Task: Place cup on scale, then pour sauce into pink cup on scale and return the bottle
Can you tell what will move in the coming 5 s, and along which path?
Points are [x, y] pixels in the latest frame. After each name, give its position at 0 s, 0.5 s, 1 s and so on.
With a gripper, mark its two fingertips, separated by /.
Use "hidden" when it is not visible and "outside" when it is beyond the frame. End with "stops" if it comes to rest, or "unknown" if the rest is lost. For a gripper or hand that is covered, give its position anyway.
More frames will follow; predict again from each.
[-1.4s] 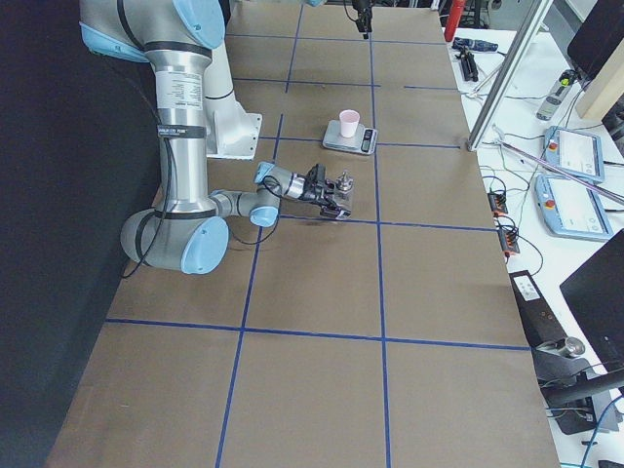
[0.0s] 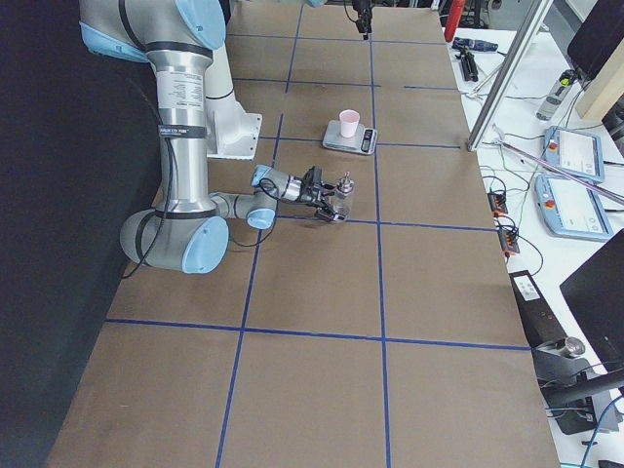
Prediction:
robot's left gripper: [371, 34]/[367, 41] [371, 34]/[367, 41] [370, 34]/[367, 41] [370, 34]/[367, 41] [373, 28]/[369, 34] [380, 13]/[376, 18] outside/[379, 4] outside stops
robot's right gripper: [346, 199]/[345, 218] [337, 200]/[336, 219] [325, 199]/[325, 219] [309, 211]/[311, 231] [313, 230]/[317, 252] [339, 257]/[345, 284] [361, 274]/[375, 303] [350, 285]/[361, 317] [347, 285]/[355, 318] [350, 280]/[354, 314] [352, 285]/[357, 319]

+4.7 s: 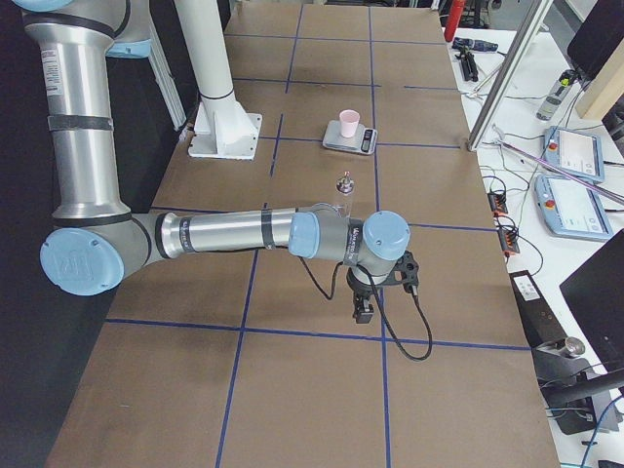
robot's right gripper: [352, 281]/[357, 315] [352, 288]/[357, 323] [352, 291]/[357, 325] [350, 292]/[356, 326] [353, 293]/[361, 327] [353, 295]/[361, 329] stops

